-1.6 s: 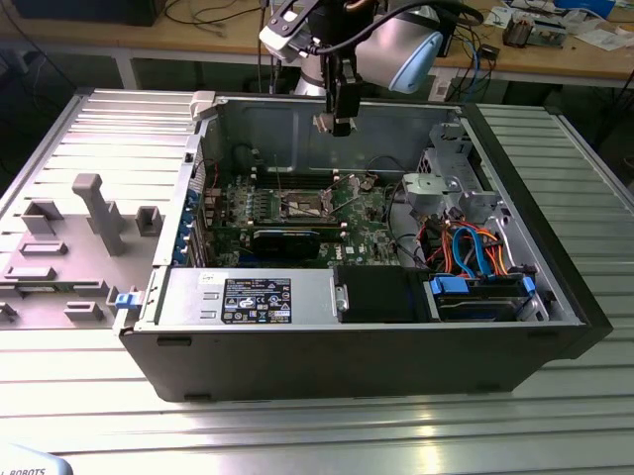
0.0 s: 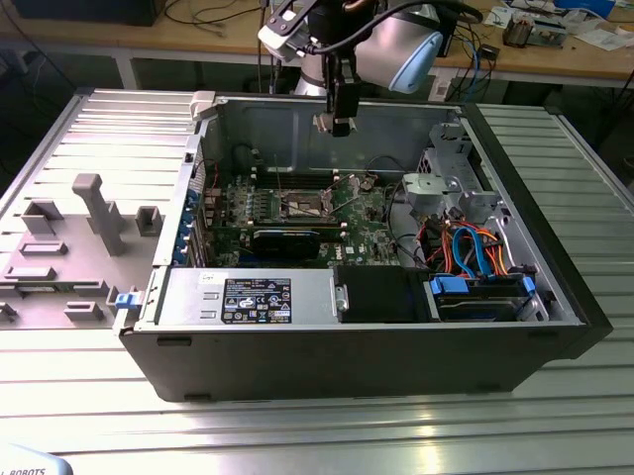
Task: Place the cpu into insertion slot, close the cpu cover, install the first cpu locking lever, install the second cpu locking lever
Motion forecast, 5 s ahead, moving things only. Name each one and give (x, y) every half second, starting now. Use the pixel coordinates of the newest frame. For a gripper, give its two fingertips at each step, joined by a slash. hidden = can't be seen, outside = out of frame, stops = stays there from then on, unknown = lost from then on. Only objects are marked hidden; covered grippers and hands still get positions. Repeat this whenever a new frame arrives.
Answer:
gripper: (340, 134)/(334, 116) (339, 134)/(335, 116) (339, 134)/(335, 116) (335, 138)/(333, 119) (335, 139)/(333, 121) (334, 141)/(333, 123) (334, 144)/(333, 125) (334, 146)/(332, 128) (334, 148)/(332, 130) stops

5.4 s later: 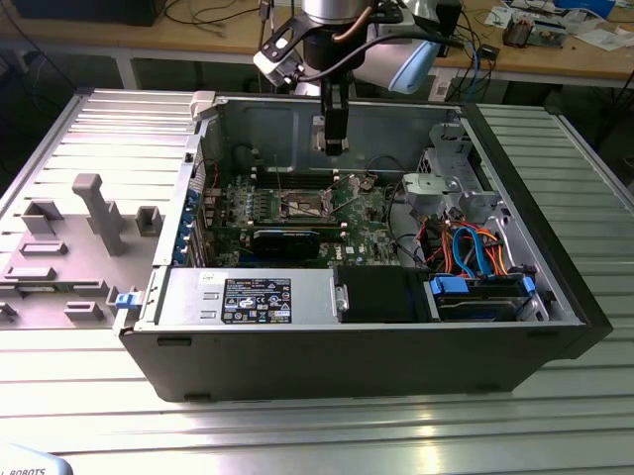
silver CPU chip: (330, 134) (330, 135) (330, 136) (330, 137) (330, 137) (330, 138) (330, 140) (329, 142) (329, 145) (329, 146) (327, 150)

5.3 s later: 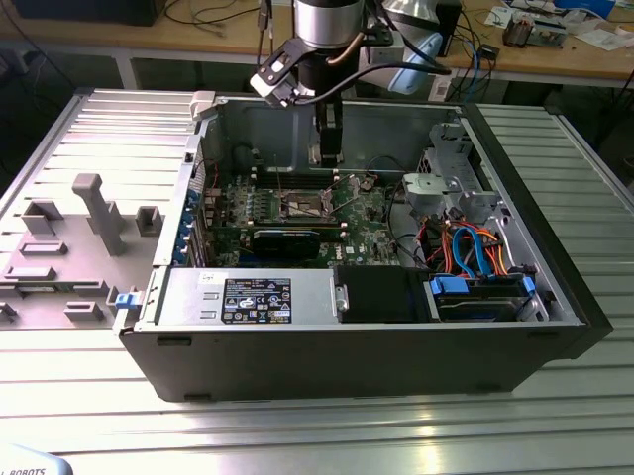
silver CPU chip: (326, 152) (320, 158) (315, 163) (312, 168) (311, 173) (309, 179) (307, 183) (306, 187) stops
gripper: (328, 167)/(326, 148) (324, 169)/(322, 150) (316, 175)/(314, 156) (314, 180)/(312, 161) (313, 186)/(311, 167) (310, 191)/(308, 172) (309, 197)/(308, 178) (309, 200)/(307, 180) stops

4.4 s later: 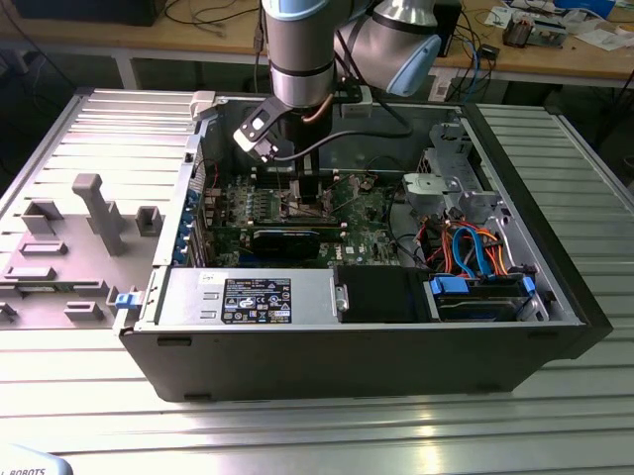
silver CPU chip: (306, 190) (306, 191) (306, 192) (305, 195) (304, 197) (304, 199) stops
gripper: (309, 202)/(307, 182) (309, 202)/(307, 183) (308, 203)/(307, 184) (308, 206)/(307, 187) (308, 209)/(306, 189) (307, 211)/(306, 192) stops

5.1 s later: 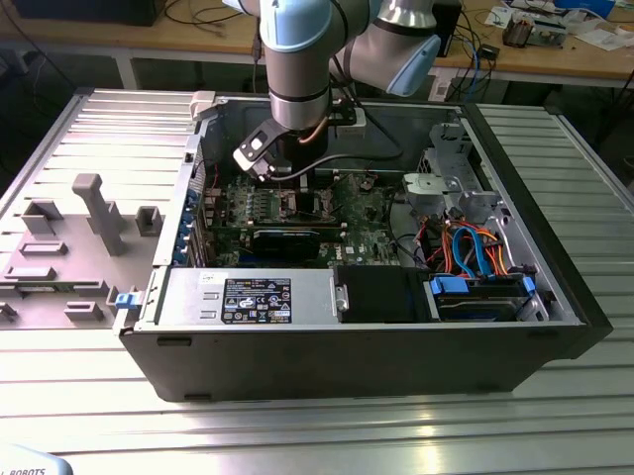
gripper: (306, 215)/(305, 196) (306, 216)/(305, 196) (306, 216)/(305, 197) (306, 217)/(305, 193) (306, 216)/(305, 192) (306, 216)/(305, 191) (306, 216)/(305, 189) (306, 215)/(305, 188) (306, 212)/(305, 185) (305, 205)/(304, 178) (304, 203)/(303, 179)

